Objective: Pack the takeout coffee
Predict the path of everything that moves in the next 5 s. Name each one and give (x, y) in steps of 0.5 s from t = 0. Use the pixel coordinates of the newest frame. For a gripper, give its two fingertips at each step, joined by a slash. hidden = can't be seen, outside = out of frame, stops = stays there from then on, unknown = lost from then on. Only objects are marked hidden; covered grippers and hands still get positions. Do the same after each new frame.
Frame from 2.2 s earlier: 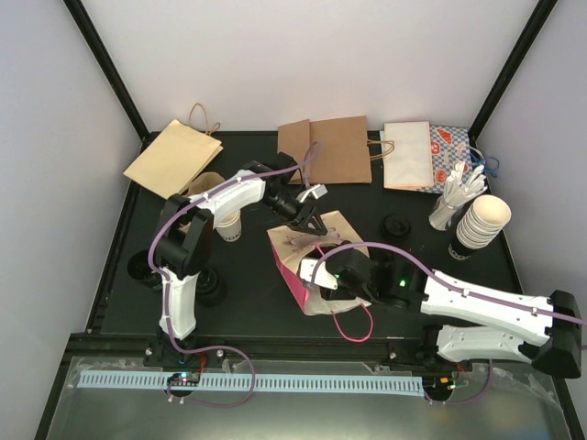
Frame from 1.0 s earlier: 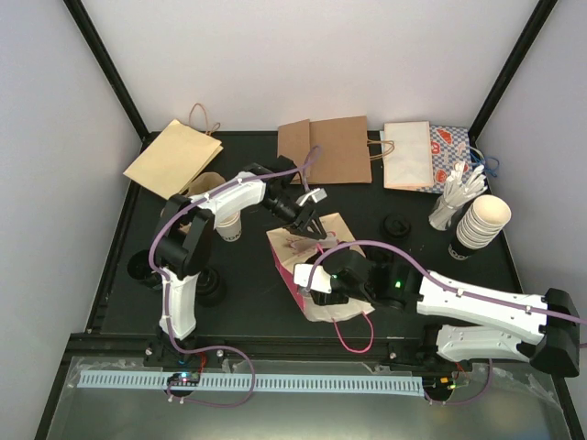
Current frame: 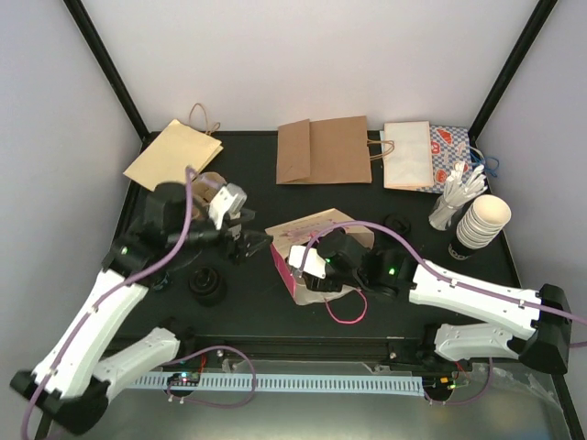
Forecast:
Cakes paper bag with pink handles: (317, 256) (317, 255) (317, 254) (318, 255) (320, 256) (329, 273) (335, 287) stops
black coffee lid: hidden hidden hidden hidden hidden (317, 299) (322, 294) (369, 261) (378, 256) stops
robot's left gripper: (255, 215)/(273, 238) (266, 244)/(278, 271) (272, 240)/(280, 266) (283, 253)/(284, 266) (284, 258)/(284, 258) (282, 242)/(282, 242) (283, 240)/(285, 249) (287, 247)/(304, 279) (283, 248)/(305, 276) (281, 249)/(304, 276) (288, 261)/(309, 287)
robot's right gripper: (305, 273)/(310, 246) (303, 271)/(309, 244) (302, 270)/(309, 243) (302, 271)/(308, 244) (307, 271)/(314, 243) (316, 315)/(317, 282) (317, 310)/(325, 281) (358, 250)/(383, 244) (387, 265)/(411, 272) (387, 239)/(422, 249) (387, 251)/(422, 263)

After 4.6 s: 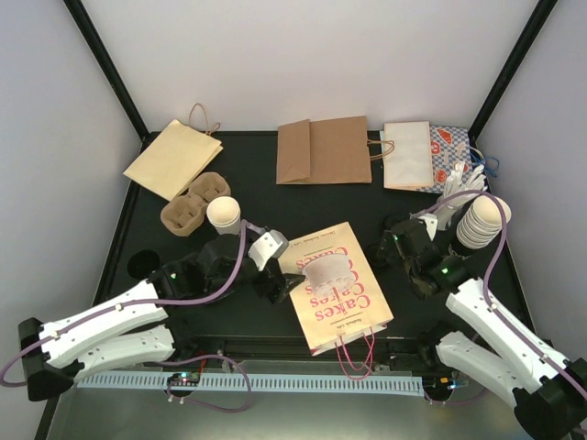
Cakes paper bag with pink handles: (335, 287) (335, 287) (335, 287) (335, 287) (335, 287) (335, 287) (335, 287) (335, 287) (335, 287) (339, 284) (345, 280)
robot's left gripper: (282, 251)/(304, 278) (288, 261)/(309, 287) (288, 259)/(309, 285) (290, 259)/(310, 285) (290, 259)/(310, 286) (279, 252)/(303, 272) (271, 252)/(295, 270) (266, 255)/(290, 271) (271, 284)/(294, 289) (297, 260)/(310, 260) (293, 243)/(306, 242)
robot's right gripper: (387, 237)/(422, 247) (388, 251)/(423, 263) (390, 248)/(422, 265) (401, 254)/(411, 258) (386, 245)/(419, 257) (389, 223)/(424, 227) (398, 219)/(433, 219) (400, 206)/(434, 205) (401, 200)/(436, 199) stops

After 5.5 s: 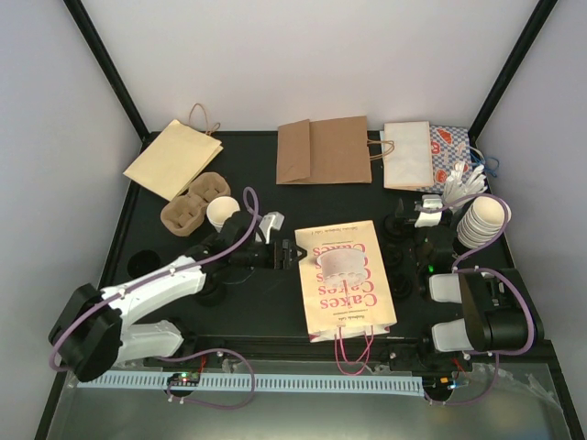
Cakes paper bag with pink handles: (345, 280) (345, 280) (345, 280) (345, 280) (345, 280) (345, 280) (345, 280) (345, 280) (344, 279) (332, 276) (323, 271)
robot's left gripper: (290, 253)/(306, 253) (275, 256)/(292, 263) (281, 260)/(296, 272) (288, 269)/(299, 291) (294, 277)/(302, 309) (311, 297)/(308, 336) (326, 316)/(315, 343) (345, 328)/(330, 350) (355, 336)/(355, 336) (337, 283)/(337, 283) (320, 267)/(320, 267)
robot's right gripper: (400, 200)/(435, 200) (400, 201)/(435, 200) (400, 201)/(435, 200) (400, 201)/(435, 200) (400, 201)/(435, 200) (409, 185)/(445, 189) (403, 213)/(433, 226) (397, 232)/(426, 247) (399, 228)/(429, 244) (384, 230)/(413, 241) (373, 246)/(403, 254)

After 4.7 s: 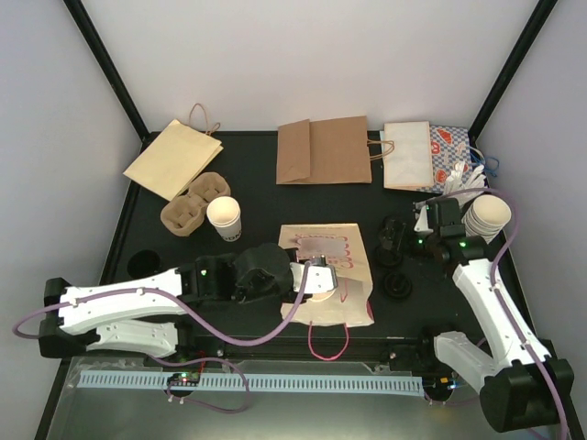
Cakes paper bag with pink handles: (326, 274) (321, 269) (316, 263) (318, 262) (321, 261) (324, 261) (322, 265) (316, 272) (315, 272) (308, 269) (306, 268)
white paper cup: (318, 287) (312, 278) (305, 270) (303, 268) (302, 268) (302, 270) (300, 274) (296, 281) stops
brown pulp cup carrier: hidden hidden hidden hidden hidden (322, 255) (321, 259) (317, 265) (315, 267) (308, 263) hidden
robot's left gripper: (326, 267)/(326, 267) (316, 258)/(316, 258) (310, 236)/(310, 236) (316, 233)/(316, 233) (319, 230)/(319, 230) (322, 231)/(322, 231) (322, 237)/(322, 237) (313, 236)/(313, 236) (309, 244)/(309, 244) stops
robot's right gripper: (380, 235)/(409, 245) (375, 240)/(400, 245) (356, 258)/(368, 252) (319, 282)/(331, 274) (318, 291)/(330, 282) (316, 292)/(329, 279) (320, 286)/(331, 271) (310, 298)/(317, 284) (307, 289)/(318, 276) (307, 280)/(319, 271) (308, 278)/(308, 278)

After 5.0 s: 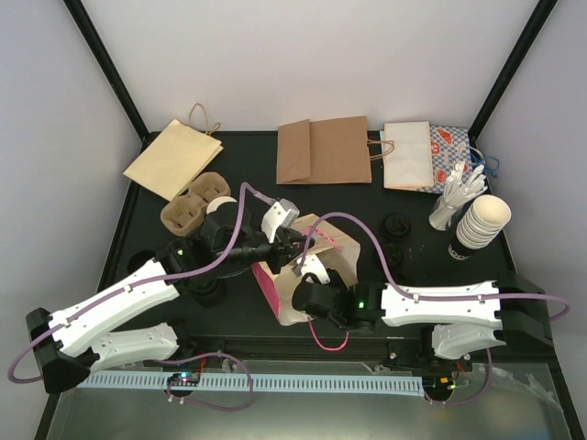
Cakes paper bag with pink handles: (305, 268) (304, 267) (302, 267) (307, 269) (311, 270) (316, 271) (321, 273) (312, 279) stops
white paper cup: (292, 281) (295, 281) (298, 281) (306, 284) hidden hidden (299, 285) (292, 288) (291, 288) (287, 288) (285, 289)
robot's left gripper: (312, 241)/(312, 241) (312, 242)/(312, 242) (314, 241)/(314, 241) (314, 236)/(314, 236) (321, 239)/(321, 239) (340, 234)/(340, 234) (319, 257)/(319, 257) (312, 264)/(312, 264) stops
robot's right gripper: (308, 278)/(308, 278) (303, 278)/(312, 272) (299, 280)/(311, 272) (312, 286)/(323, 278) (326, 293)/(336, 285) (310, 306)/(319, 295) (293, 314)/(300, 301) (304, 314)/(309, 301) (308, 313)/(307, 299) (309, 302)/(303, 290) (307, 300)/(300, 288)

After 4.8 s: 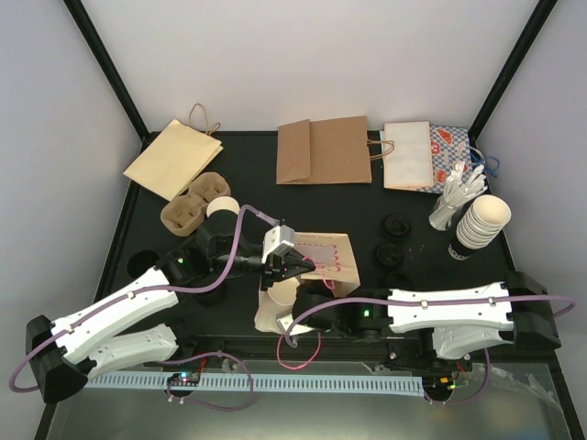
Cakes paper bag with pink handles: (307, 280) (309, 282) (310, 280) (311, 278) (310, 273) (310, 271) (312, 269) (307, 271) (302, 270) stops
white paper cup: (284, 289) (285, 291) (286, 289) (288, 287) (291, 282) (294, 276) (310, 264) (313, 266) (307, 273) (299, 278) (293, 276)
robot's left gripper: (314, 266)/(314, 266) (315, 266)/(315, 266) (315, 266)/(315, 266) (316, 266)/(316, 266) (316, 266)/(316, 266) (315, 255)/(315, 255) (316, 213)/(316, 213) (315, 218)/(315, 218) (308, 241)/(308, 241) (302, 254)/(302, 254) (301, 256)/(301, 256)
robot's right gripper: (306, 299)/(300, 287) (307, 302)/(299, 290) (303, 301)/(295, 289) (307, 301)/(299, 291) (301, 287)/(301, 287) (302, 289)/(302, 289) (312, 280)/(312, 280) (317, 284)/(317, 284) (312, 287)/(312, 287) (298, 291)/(298, 291) (291, 282)/(291, 282)

